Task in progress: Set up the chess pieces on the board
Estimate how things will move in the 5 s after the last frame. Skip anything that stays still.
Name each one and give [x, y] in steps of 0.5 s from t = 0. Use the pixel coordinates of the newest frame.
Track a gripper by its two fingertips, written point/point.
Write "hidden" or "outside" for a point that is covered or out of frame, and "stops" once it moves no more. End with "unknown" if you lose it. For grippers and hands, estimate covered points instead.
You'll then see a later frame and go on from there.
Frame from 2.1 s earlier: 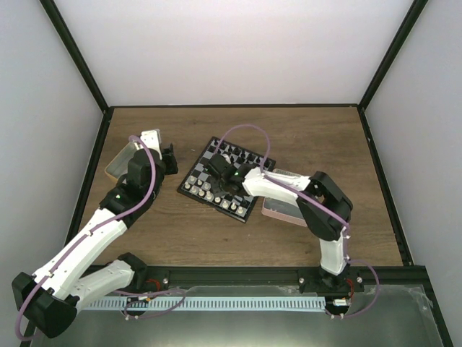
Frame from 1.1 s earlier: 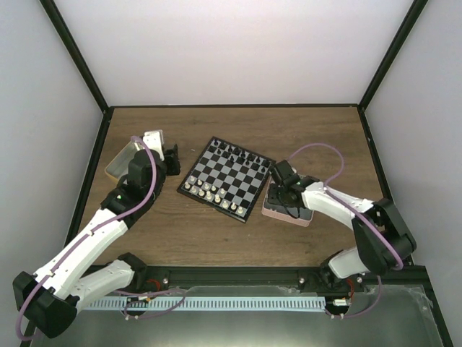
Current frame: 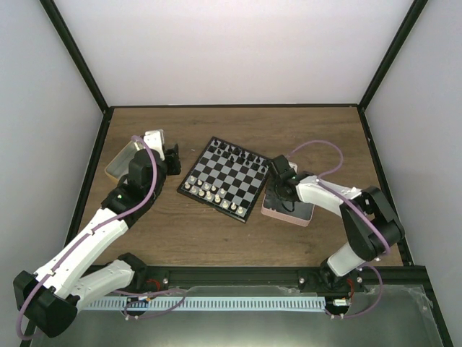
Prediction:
white pawn: [273, 210] [273, 210] [271, 209] [266, 206] [266, 205] [265, 205] hidden hidden [229, 176] [225, 173] hidden
left gripper: [177, 144]/[176, 153] [177, 144]/[176, 153] [177, 144]/[176, 153] [177, 144]/[176, 153] [177, 144]/[177, 153] [178, 144]/[177, 153] [185, 146]/[183, 155] [203, 151]/[200, 162] [222, 159]/[222, 168] [227, 165]/[227, 174] [228, 167]/[228, 174]
right gripper: [269, 194]/[276, 197] [268, 189]/[274, 192] [267, 194]/[274, 197] [264, 192]/[270, 195] [264, 193]/[270, 196] [265, 194]/[270, 197] [268, 192]/[272, 195] [263, 187]/[266, 189] [234, 178]/[235, 181] [225, 172]/[226, 176] [224, 171]/[225, 175]

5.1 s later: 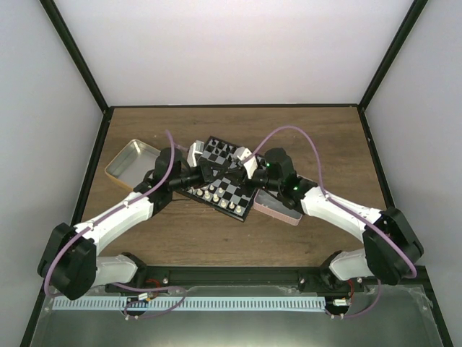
white pawn: hidden hidden [226, 171] [229, 170] [228, 167] [227, 164] [226, 163] [226, 163] [226, 166] [232, 180] hidden
left gripper: [228, 167]/[228, 173] [228, 168]/[229, 172] [227, 168]/[227, 171] [227, 167]/[228, 171] [227, 164]/[227, 167] [227, 160]/[227, 164] [227, 160]/[227, 163] [227, 159]/[226, 164] [214, 157]/[212, 165] [182, 142]/[181, 152] [172, 145]/[172, 155]
right gripper: [224, 171]/[224, 175] [224, 171]/[224, 175] [224, 168]/[223, 177] [231, 170]/[226, 180] [229, 164]/[231, 171] [228, 164]/[228, 168] [226, 162]/[227, 166] [226, 162]/[227, 166] [227, 166]/[228, 169] [232, 181]/[234, 183] [226, 190]/[230, 192]

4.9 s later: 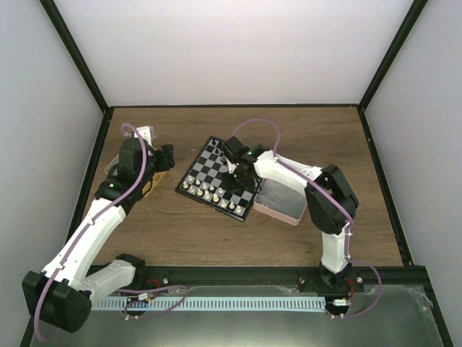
pink metal tin: [283, 195] [283, 195] [283, 195] [283, 195] [283, 195] [283, 195] [286, 194] [293, 191] stops
white pawn: hidden hidden hidden hidden [307, 185] [307, 185] [308, 185] hidden [278, 176] stops
left gripper: [172, 145]/[172, 155] [170, 144]/[170, 153] [170, 145]/[170, 155] [170, 145]/[171, 155] [173, 146]/[174, 155] [176, 146]/[176, 155] [178, 146]/[178, 156] [178, 147]/[178, 156] [178, 147]/[178, 156] [180, 147]/[180, 157] [182, 148]/[181, 158]
right gripper: [226, 189]/[230, 192] [225, 194]/[230, 195] [225, 194]/[230, 195] [228, 188]/[234, 190] [259, 177]/[263, 182] [275, 175]/[279, 179] [286, 177]/[290, 180] [303, 183]/[307, 186] [305, 182]/[309, 186] [296, 175]/[299, 180] [281, 179]/[284, 184]

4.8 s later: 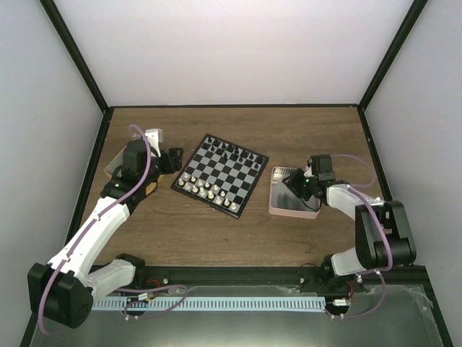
left gripper: [182, 148]/[181, 158] [183, 148]/[182, 158] [183, 148]/[182, 158] [183, 148]/[182, 158] [190, 150]/[188, 160] [207, 160]/[203, 171] [260, 174]/[260, 182] [274, 175]/[273, 181] [278, 176]/[277, 180] [276, 180]/[275, 183] [272, 183]/[272, 187]
right gripper: [282, 179]/[286, 184] [277, 179]/[281, 184] [277, 178]/[280, 182] [277, 176]/[279, 179] [280, 173]/[282, 177] [283, 171]/[284, 175] [277, 170]/[278, 174] [277, 172]/[278, 176] [276, 173]/[278, 178] [273, 174]/[276, 181] [270, 177]/[273, 183]

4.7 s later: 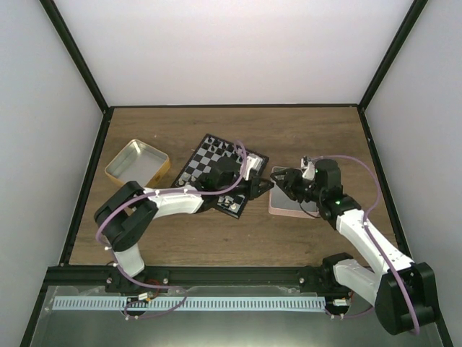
white pawn: [273, 181] [270, 183] [260, 183] [248, 181] hidden hidden hidden hidden [231, 196] stops
left gripper: [274, 182]/[274, 186] [271, 184]/[270, 188] [251, 174]/[250, 182] [205, 150]/[206, 167] [184, 143]/[190, 165] [185, 145]/[191, 166] [186, 146]/[191, 166] stops
right gripper: [271, 174]/[275, 183] [269, 179]/[271, 184] [260, 180]/[261, 183] [240, 185]/[242, 189] [230, 194]/[233, 196] [228, 194]/[232, 197] [228, 194]/[233, 197] [236, 190]/[241, 193] [282, 178]/[285, 182] [277, 176]/[281, 181] [276, 175]/[279, 180]

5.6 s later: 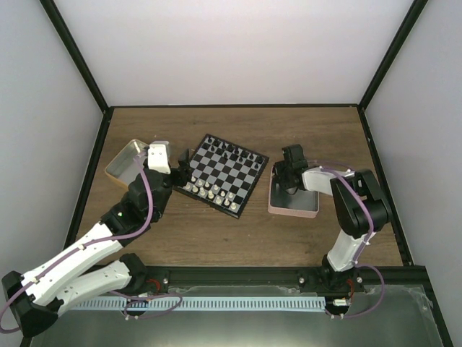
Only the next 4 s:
white pawn: [274, 176] hidden hidden hidden hidden hidden hidden [240, 200] [240, 200]
left gripper: [188, 149]/[193, 168] [189, 150]/[194, 168] [194, 152]/[197, 171] [193, 148]/[195, 168] [192, 148]/[195, 168] [192, 148]/[194, 168] [192, 150]/[194, 170] [182, 158]/[174, 174] [126, 166]/[100, 169]
right gripper: [274, 173]/[276, 178] [272, 174]/[274, 178] [254, 182]/[257, 185] [236, 198]/[240, 201] [236, 198]/[240, 201] [237, 199]/[241, 202] [239, 194]/[243, 201] [255, 180]/[258, 195] [309, 163]/[336, 169]

